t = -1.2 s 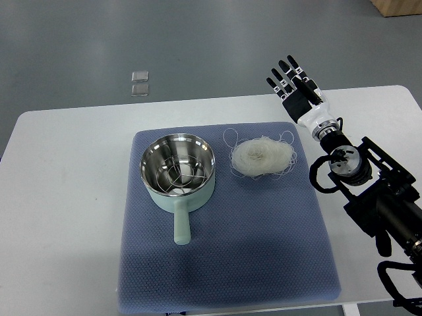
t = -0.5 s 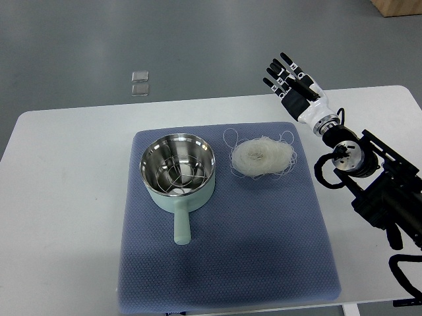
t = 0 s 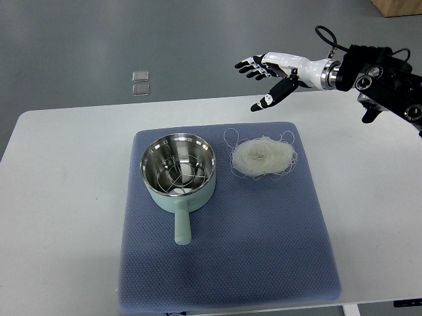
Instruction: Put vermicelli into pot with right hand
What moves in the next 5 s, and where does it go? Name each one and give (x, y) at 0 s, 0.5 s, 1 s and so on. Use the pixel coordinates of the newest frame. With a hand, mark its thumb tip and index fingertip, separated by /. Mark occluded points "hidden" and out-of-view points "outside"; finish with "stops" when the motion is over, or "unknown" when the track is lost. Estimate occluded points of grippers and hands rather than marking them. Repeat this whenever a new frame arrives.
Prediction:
white vermicelli bundle: (262, 157) (262, 157) (262, 157) (263, 156) (264, 154) (269, 105) (204, 106) (179, 134) (170, 165) (182, 156) (179, 164)
right robot hand: (253, 109)/(236, 66) (258, 133)/(238, 95) (264, 157)/(239, 124) (264, 166)/(242, 136) (261, 166)/(246, 137) (264, 115)/(251, 85) (202, 116)/(180, 82) (176, 144)/(155, 111) (165, 174)/(147, 145) (179, 165)/(162, 138) (199, 144)/(173, 107)

